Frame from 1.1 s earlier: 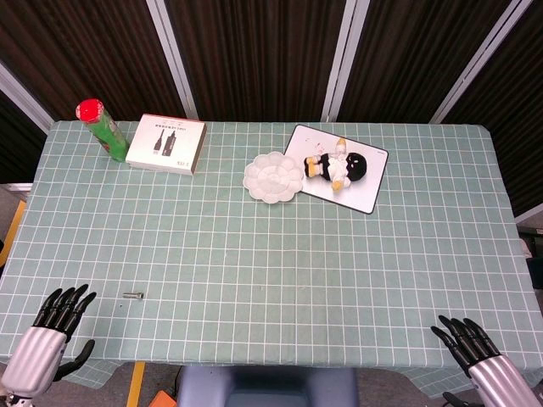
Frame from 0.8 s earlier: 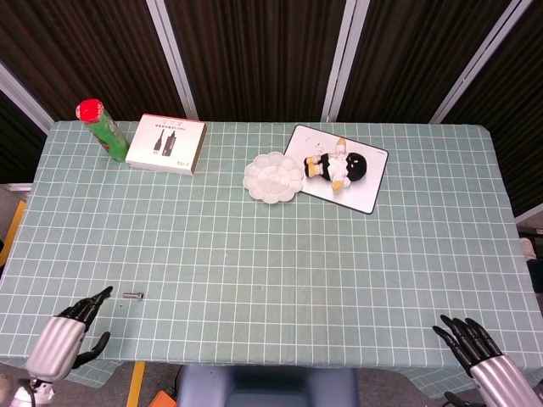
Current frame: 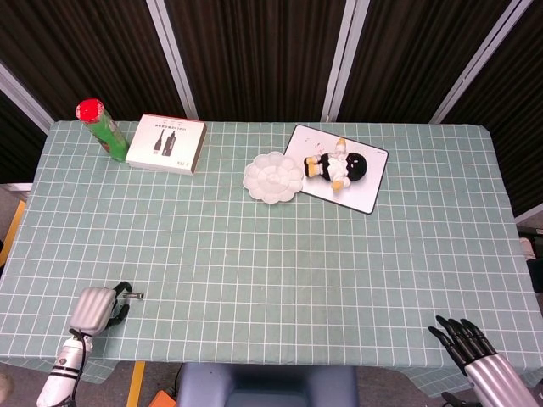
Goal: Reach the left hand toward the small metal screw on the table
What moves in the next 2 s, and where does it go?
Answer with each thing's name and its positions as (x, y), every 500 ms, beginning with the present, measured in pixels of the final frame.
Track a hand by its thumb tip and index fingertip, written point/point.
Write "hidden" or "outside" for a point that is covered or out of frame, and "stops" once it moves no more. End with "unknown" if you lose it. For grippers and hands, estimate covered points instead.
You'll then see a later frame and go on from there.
left robot hand: (126, 306)/(130, 291) (126, 299)/(128, 291) (126, 297)/(125, 292) (131, 296)/(130, 291) (136, 295)/(135, 289)

